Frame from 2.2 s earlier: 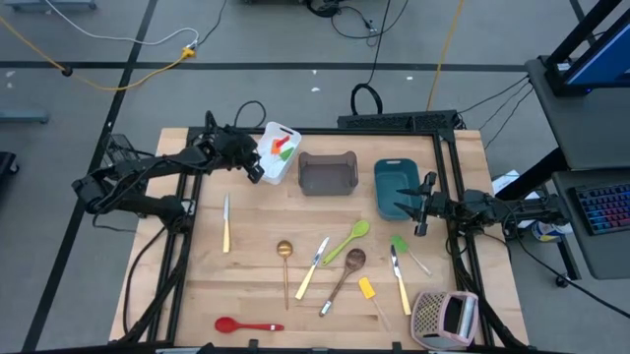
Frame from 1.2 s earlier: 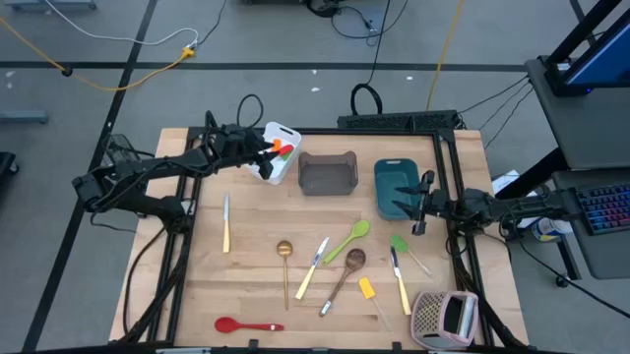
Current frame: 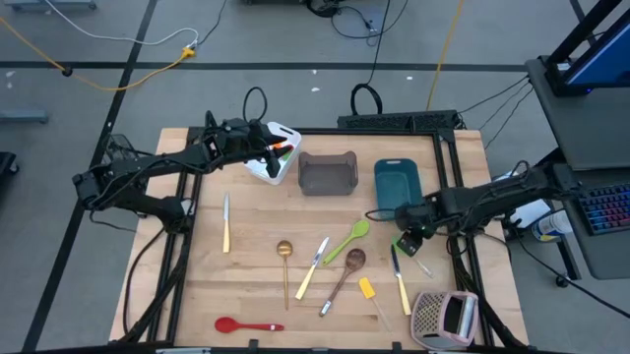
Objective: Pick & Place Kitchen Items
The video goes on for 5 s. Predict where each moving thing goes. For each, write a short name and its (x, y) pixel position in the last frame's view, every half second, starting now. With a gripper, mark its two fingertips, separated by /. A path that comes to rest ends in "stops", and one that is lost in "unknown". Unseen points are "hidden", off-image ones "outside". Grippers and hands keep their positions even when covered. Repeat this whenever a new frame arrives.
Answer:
teal plastic basket: (398, 189) (408, 185) (422, 186) (425, 188) (417, 194) stops
green silicone brush with clear handle: (411, 255) (411, 255) (408, 253) (408, 250) (389, 230) (366, 191) (359, 177) (358, 172) (353, 169) (335, 167) (289, 144)
robot's left gripper: (287, 139)/(292, 147) (286, 141)/(291, 149) (285, 140)/(290, 148) (285, 140)/(290, 148) (287, 139)/(291, 148) (299, 156)/(302, 165) (328, 167)/(330, 177) (346, 167)/(347, 177) (351, 169)/(351, 171) (339, 168)/(339, 168) (290, 145)/(290, 145)
robot's right gripper: (408, 243)/(414, 237) (400, 248)/(405, 240) (403, 244)/(406, 239) (397, 244)/(397, 243) (375, 225)/(375, 224) (353, 182)/(353, 181) (346, 171)/(346, 169) (347, 163)/(347, 161) (347, 160)/(348, 158) (346, 168)/(349, 161) (346, 172)/(349, 162)

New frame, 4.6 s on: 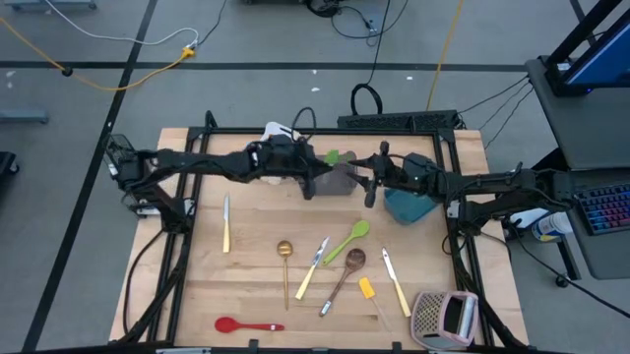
green silicone brush with clear handle: (331, 167) (279, 138) (274, 147) (270, 152) stops
robot's left gripper: (332, 167)/(332, 167) (282, 140)/(282, 140) (274, 155)/(275, 155) (269, 152)/(271, 154) (269, 142)/(274, 148) (279, 140)/(284, 147) (289, 138)/(293, 144) (289, 138)/(293, 145) (285, 142)/(289, 149) stops
robot's right gripper: (346, 171)/(349, 161) (346, 172)/(349, 162) (346, 172)/(349, 162) (346, 172)/(349, 162) (346, 174)/(350, 164) (345, 201)/(346, 192) (334, 222)/(335, 211) (355, 266)/(358, 258) (365, 286)/(370, 278) (361, 285)/(363, 280) (360, 284)/(360, 283)

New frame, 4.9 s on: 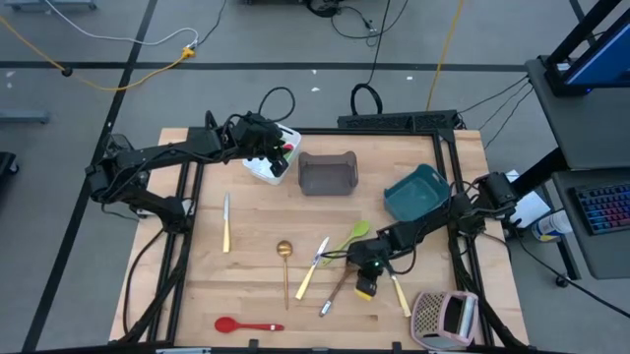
gray plastic basket: (328, 174) (328, 174) (328, 174) (328, 174) (328, 174) (328, 174) (328, 173) (326, 167) (325, 160) stops
yellow spatula with clear handle: (376, 301) (374, 285) (367, 249) (359, 217) (353, 203) (349, 196) (342, 191) (312, 170) (282, 149) (278, 151) (275, 152)
robot's left gripper: (285, 142)/(289, 149) (285, 143)/(290, 150) (293, 155)/(296, 162) (314, 188)/(315, 196) (332, 190)/(334, 198) (341, 187)/(343, 193) (340, 188)/(341, 193) (336, 190)/(336, 191) (288, 144)/(288, 144) (268, 128)/(268, 129) (272, 148)/(274, 150)
robot's right gripper: (360, 283)/(360, 283) (359, 273)/(359, 273) (350, 232)/(350, 232) (346, 202)/(346, 202) (340, 187)/(340, 187) (339, 187)/(339, 187) (339, 187)/(339, 187) (339, 188)/(340, 185) (338, 188)/(340, 179) stops

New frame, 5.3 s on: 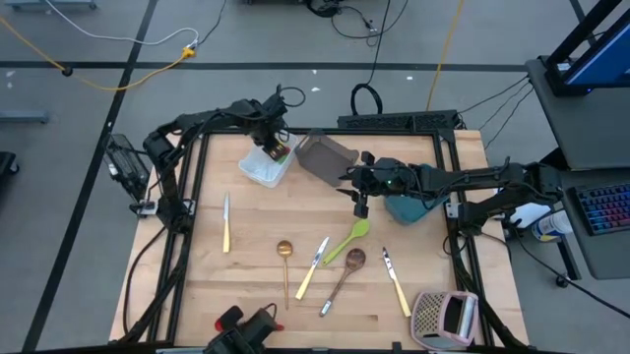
white plastic basket: (269, 157) (262, 153) (252, 152) stops
green silicone brush with clear handle: (268, 155) (261, 152) (252, 151) stops
yellow spatula with clear handle: (273, 152) (263, 151) (254, 150) stops
red spatula with clear handle: (271, 159) (264, 156) (255, 155) stops
knife with cream handle: (226, 223) (226, 223) (226, 223) (226, 223) (226, 223) (227, 223) (227, 223) (255, 219) (285, 189) (316, 157) (319, 148)
robot's left gripper: (266, 144)/(270, 149) (254, 134)/(259, 139) (242, 133)/(247, 138) (240, 149)/(247, 153) (226, 204)/(233, 207) (224, 229)/(231, 231) (225, 227)/(231, 229) (253, 221)/(255, 222) (293, 192)/(294, 193) (311, 157)/(312, 159) (306, 142)/(306, 144)
robot's right gripper: (338, 188)/(339, 178) (338, 188)/(339, 178) (338, 188)/(340, 178) (338, 189)/(340, 178) (339, 190)/(341, 179) (339, 190)/(341, 179) (339, 190)/(341, 179) (339, 189)/(341, 179) (339, 190)/(341, 179) (347, 195)/(349, 185) (352, 198)/(354, 189)

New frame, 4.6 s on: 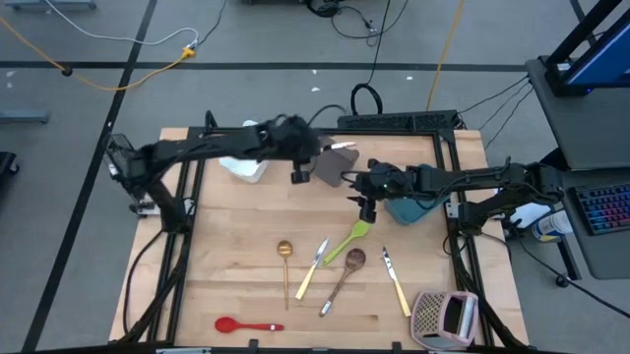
robot's left gripper: (315, 150)/(315, 152) (306, 145)/(305, 146) (312, 149)/(310, 152) (316, 152)/(314, 157) (311, 150)/(309, 154) (314, 154)/(312, 159) (318, 157)/(318, 163) (312, 146)/(313, 151) (314, 142)/(315, 147) (322, 138)/(323, 143) (322, 138)/(324, 143)
robot's right gripper: (348, 196)/(350, 186) (352, 198)/(354, 188) (351, 197)/(354, 188) (351, 197)/(354, 188) (351, 198)/(354, 188) (351, 197)/(354, 188) (363, 214)/(366, 205) (386, 249)/(390, 243) (396, 274)/(403, 268) (391, 291)/(399, 285) (397, 285)/(400, 281)

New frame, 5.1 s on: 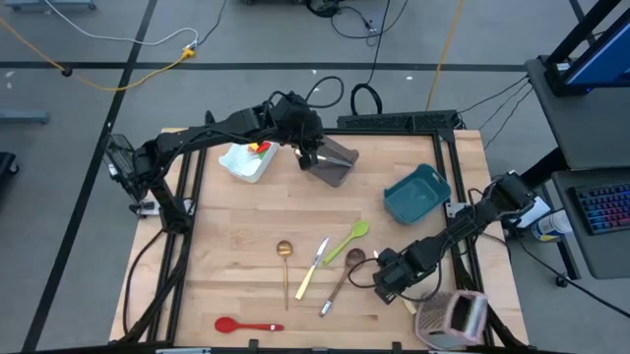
knife with cream handle: (395, 282) (383, 261) (376, 221) (359, 188) (342, 174) (336, 173) (333, 174) (327, 172) (315, 166) (306, 159) (305, 152)
robot's left gripper: (322, 138)/(324, 143) (322, 138)/(324, 143) (319, 140)/(320, 145) (298, 149)/(300, 154) (292, 158)/(294, 163) (302, 169)/(303, 174) (327, 170)/(327, 182) (332, 175)/(332, 186) (329, 178)/(329, 181) (303, 152)/(304, 155) (294, 136)/(293, 139)
robot's right gripper: (399, 282)/(401, 280) (386, 267)/(387, 266) (377, 224)/(378, 222) (362, 189)/(363, 187) (340, 175)/(340, 173) (331, 174)/(331, 172) (330, 174)/(331, 172) (330, 174)/(331, 171) (330, 178)/(331, 173) (332, 188)/(332, 180) (333, 197)/(333, 189)

